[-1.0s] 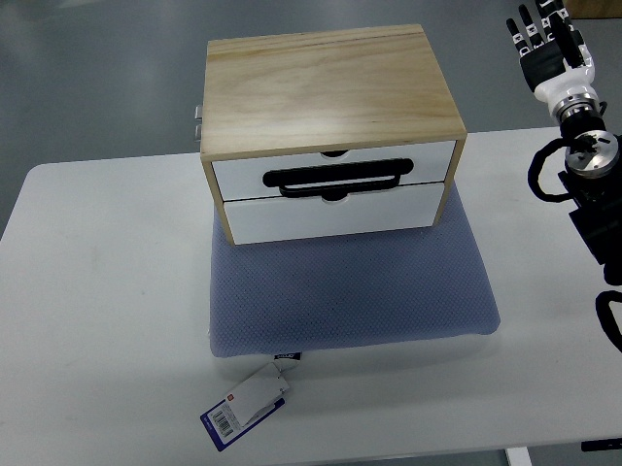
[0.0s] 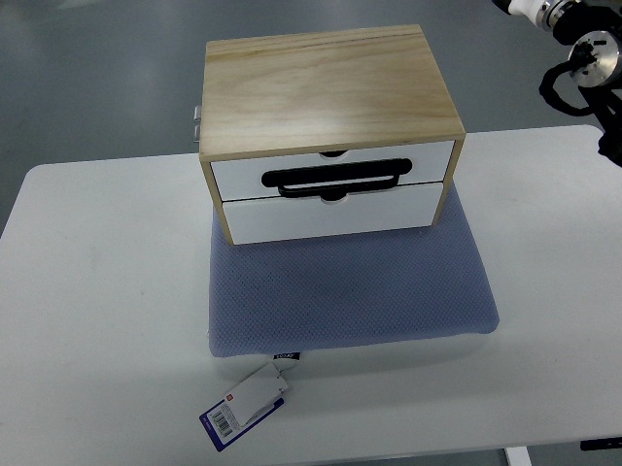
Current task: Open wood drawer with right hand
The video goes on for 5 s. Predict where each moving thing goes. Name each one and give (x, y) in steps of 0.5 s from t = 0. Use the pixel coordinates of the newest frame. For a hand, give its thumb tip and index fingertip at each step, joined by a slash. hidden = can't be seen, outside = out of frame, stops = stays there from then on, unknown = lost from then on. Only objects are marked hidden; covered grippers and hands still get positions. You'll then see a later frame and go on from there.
white-front wooden drawer with black handle: (334, 171) (334, 171) (334, 171) (334, 171) (334, 171) (335, 174) (335, 181) (336, 187) (340, 194) (343, 201) (343, 206)
black and white robot hand: outside (349, 69)/(317, 3) (345, 201)/(282, 146) (341, 216)/(293, 159) (350, 229)/(310, 171) (361, 238)/(323, 180) (367, 252)/(325, 197) (373, 266)/(327, 214) (394, 282)/(338, 233) (413, 296)/(347, 249) (413, 304)/(344, 259)

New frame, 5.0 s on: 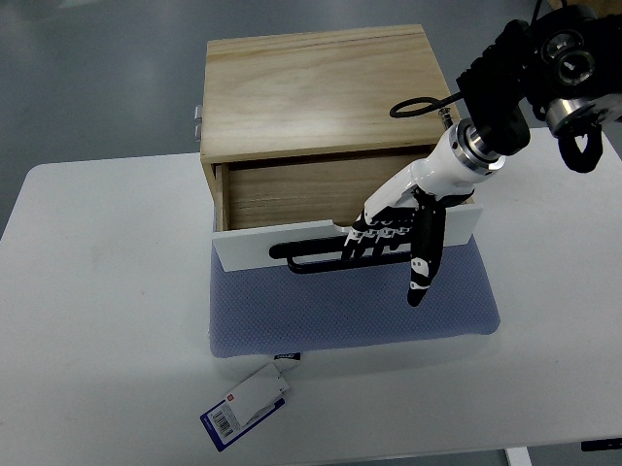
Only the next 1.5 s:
black and white robot hand: (413, 304)/(344, 259) (361, 199)/(288, 140) outside outside

